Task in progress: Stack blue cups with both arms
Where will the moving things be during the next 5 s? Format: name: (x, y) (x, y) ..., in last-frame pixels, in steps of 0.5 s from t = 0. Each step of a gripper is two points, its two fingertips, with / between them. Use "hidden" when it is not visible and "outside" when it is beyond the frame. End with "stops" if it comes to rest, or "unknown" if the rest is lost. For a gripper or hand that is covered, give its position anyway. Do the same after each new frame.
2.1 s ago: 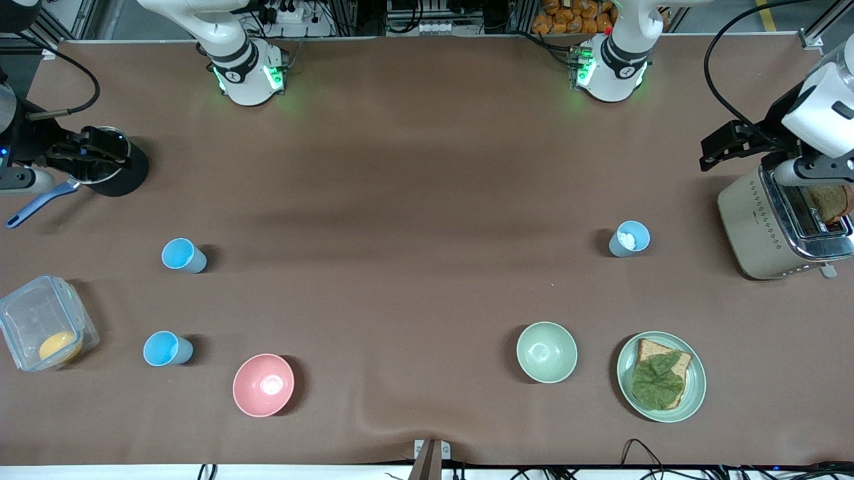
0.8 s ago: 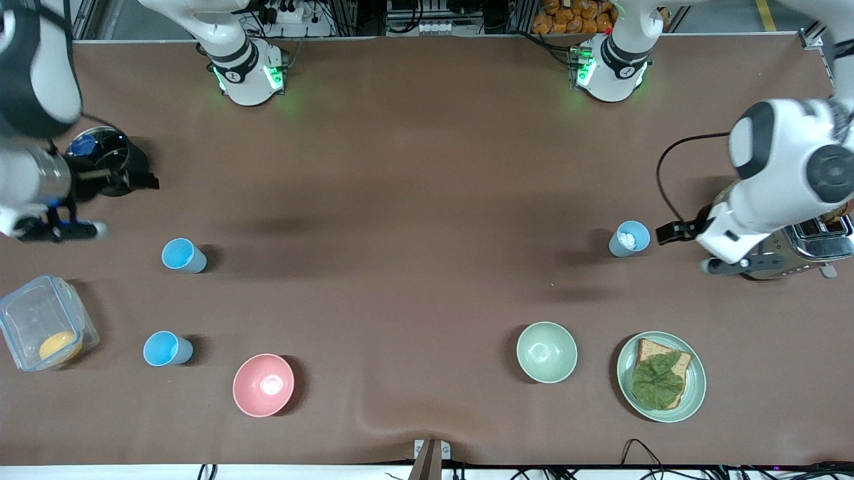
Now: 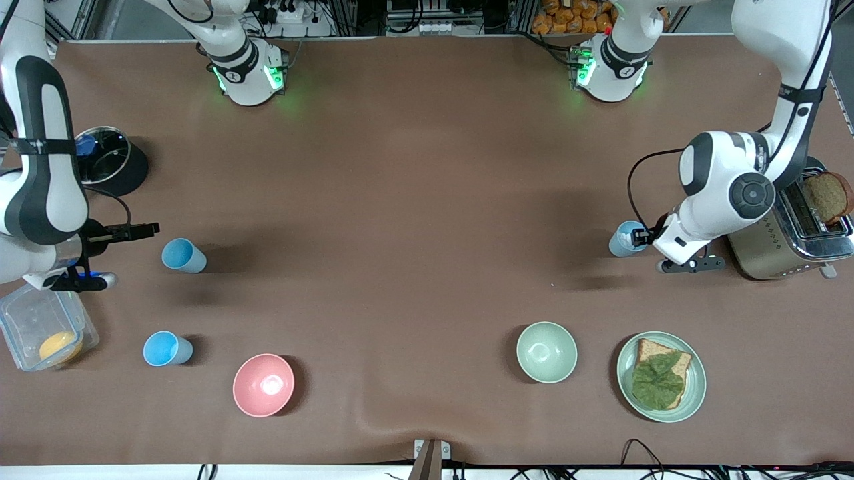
blue cup: (184, 256) (184, 256) (184, 256) (184, 256) (184, 256) (194, 239) (235, 219) (324, 205) (391, 196) (418, 191) (436, 189)
pale blue cup: (628, 239) (624, 244) (571, 242) (485, 223) (440, 204) stops
robot's left gripper: (635, 244)/(656, 242) (640, 245)/(641, 245) (589, 246)/(590, 246) (492, 220)/(494, 219) (448, 198)/(449, 198) (438, 208)/(450, 203) (466, 227)/(501, 210) (609, 225)/(658, 215) (672, 205)/(727, 202) (727, 187)/(784, 187) (726, 176)/(783, 177)
robot's right gripper: (122, 229)/(157, 227) (131, 248)/(166, 244) (137, 261)/(170, 256) (146, 259)/(178, 254) (160, 255)/(171, 254) (169, 240)/(170, 239) (207, 215)/(208, 215) (313, 203)/(314, 203) (392, 190)/(393, 190) (424, 177)/(425, 177) (417, 180)/(423, 181)

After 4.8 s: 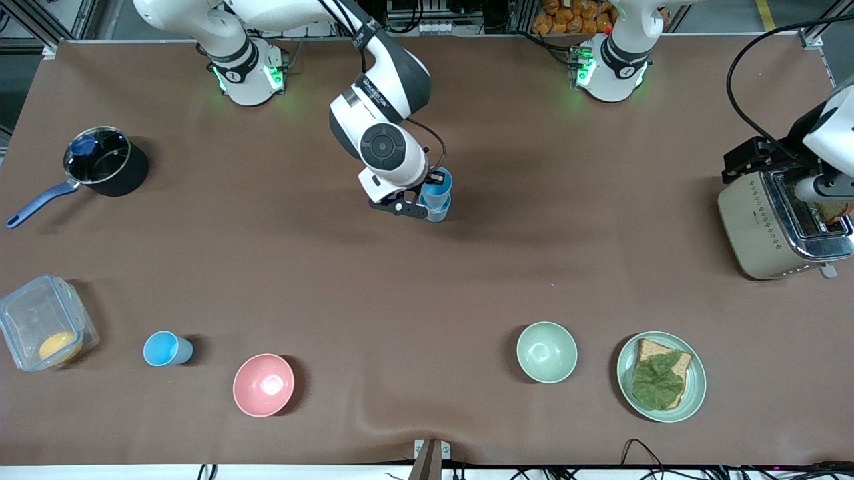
robot's left gripper: (726, 180)/(783, 180) (731, 170)/(788, 171) (728, 164)/(786, 166) (723, 163)/(781, 166) stops
robot's right gripper: (422, 178)/(423, 178) (374, 200)/(401, 205) (233, 209)/(276, 207) (127, 195)/(170, 192) (64, 177)/(114, 171) (41, 171)/(92, 169) (39, 180)/(93, 173) stops

